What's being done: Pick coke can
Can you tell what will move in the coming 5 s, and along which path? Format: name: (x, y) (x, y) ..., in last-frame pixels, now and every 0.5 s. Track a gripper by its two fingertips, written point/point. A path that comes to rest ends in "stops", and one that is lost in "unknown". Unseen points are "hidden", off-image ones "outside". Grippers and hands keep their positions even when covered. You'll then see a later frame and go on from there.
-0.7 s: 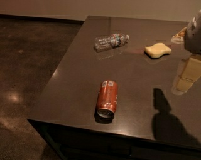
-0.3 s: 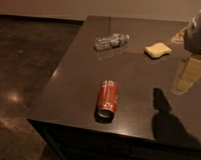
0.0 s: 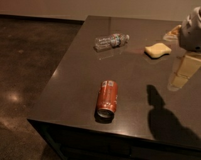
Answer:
robot gripper: (164, 38)/(171, 89) (145, 35)/(164, 84) (133, 37)/(163, 86) (125, 45)/(164, 95) (115, 60)/(162, 105) (101, 73)/(155, 107) (91, 81)/(150, 105) (84, 87)/(146, 103) (82, 92)/(142, 102) (81, 95)/(139, 102) (80, 98)/(138, 105)

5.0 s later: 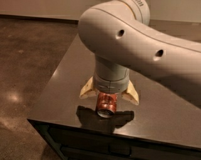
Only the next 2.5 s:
red coke can: (107, 99) (107, 99) (106, 95) (105, 84) (102, 63) (101, 54)
robot gripper: (80, 98)/(138, 105) (90, 102)/(124, 106) (94, 99)/(118, 102) (93, 88)/(116, 93) (91, 66)/(113, 73) (90, 55)/(111, 64)

